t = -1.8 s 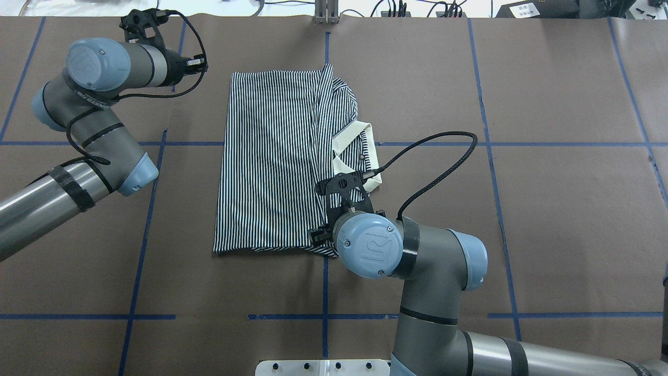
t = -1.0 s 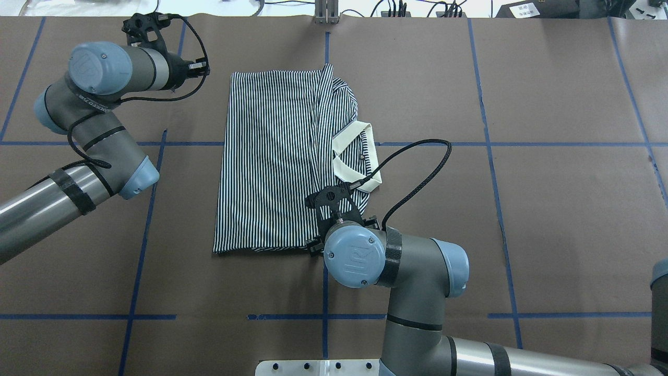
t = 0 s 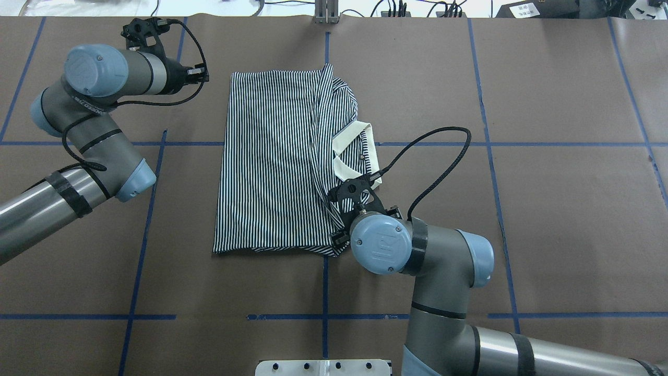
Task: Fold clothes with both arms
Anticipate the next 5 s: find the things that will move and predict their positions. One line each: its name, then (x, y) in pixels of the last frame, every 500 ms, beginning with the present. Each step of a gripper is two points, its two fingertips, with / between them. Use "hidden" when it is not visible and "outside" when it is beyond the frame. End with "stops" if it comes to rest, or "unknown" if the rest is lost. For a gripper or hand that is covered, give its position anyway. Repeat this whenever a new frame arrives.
robot's right gripper: (346, 232)/(381, 216) (374, 235)/(411, 218) (340, 225)/(377, 211) (320, 225)/(356, 214) (318, 227)/(348, 220) (334, 221)/(338, 220) (350, 223)/(350, 223) (353, 228)/(365, 226) (339, 209)/(376, 206) (330, 211)/(362, 230) (329, 221)/(355, 243)

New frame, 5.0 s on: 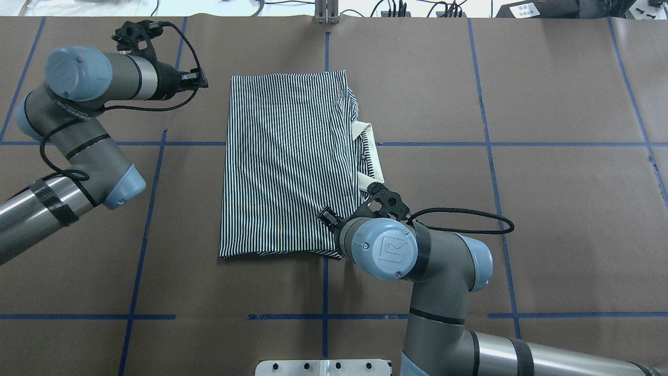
robot's left gripper: (197, 86)/(207, 83) (197, 86)/(207, 83) (197, 86)/(207, 83) (197, 86)/(207, 83) (197, 85)/(208, 83) (198, 85)/(209, 82) (207, 92)/(218, 88) (205, 164)/(218, 155) (226, 224)/(240, 215) (224, 244)/(239, 235) (221, 255)/(236, 246)
robot's right gripper: (329, 221)/(355, 243) (331, 219)/(356, 241) (333, 218)/(358, 240) (335, 220)/(358, 240) (338, 226)/(352, 238) (340, 231)/(341, 233) (339, 231)/(341, 232) (348, 236)/(350, 237) stops

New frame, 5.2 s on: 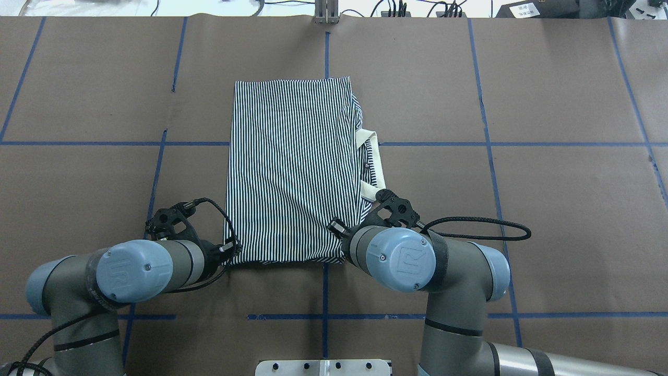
striped shirt with white collar: (297, 172) (297, 172) (297, 172) (297, 172) (302, 179) (320, 201) (330, 215) (329, 198) (328, 182) (327, 173) (325, 168)
robot's left gripper: (221, 259)/(237, 250) (220, 262)/(236, 253) (220, 263)/(234, 255) (224, 262)/(229, 259) (230, 263)/(231, 262) (263, 270)/(264, 270) (271, 269)/(272, 269) (250, 215)/(251, 214) (241, 169)/(242, 169) (243, 141)/(244, 141) (252, 127)/(253, 126)
robot's right gripper: (346, 239)/(348, 240) (346, 239)/(347, 240) (344, 239)/(346, 240) (345, 238)/(346, 240) (352, 237)/(354, 239) (375, 268)/(376, 270) (385, 278)/(387, 280) (385, 212)/(387, 214) (372, 156)/(374, 157) (365, 128)/(367, 130) (362, 118)/(363, 120)

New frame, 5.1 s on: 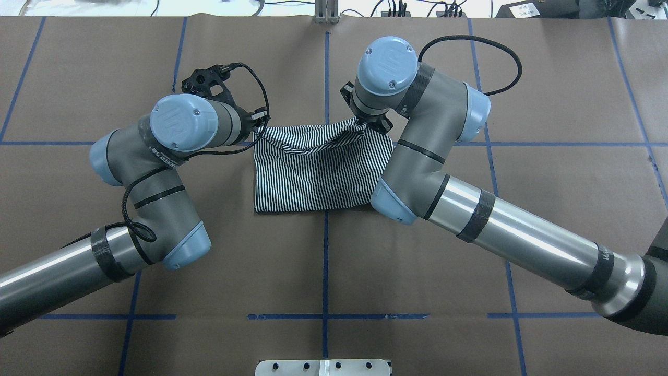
striped shirt with white collar: (325, 167) (327, 160) (329, 156) stops
robot's left gripper: (254, 126)/(254, 125) (247, 105)/(251, 103) (241, 93)/(257, 86) (282, 105)/(282, 105) (299, 137)/(300, 137) (300, 117)/(300, 117) (280, 68)/(280, 68) (205, 67)/(206, 67) (110, 52)/(110, 52) (10, 41)/(10, 41) outside
robot's right gripper: (362, 118)/(363, 119) (371, 106)/(373, 108) (365, 83)/(390, 104) (374, 51)/(403, 77) (384, 58)/(412, 83) (385, 70)/(413, 94) (384, 77)/(412, 100) (410, 81)/(440, 104) (456, 84)/(488, 105) (577, 79)/(613, 96) outside

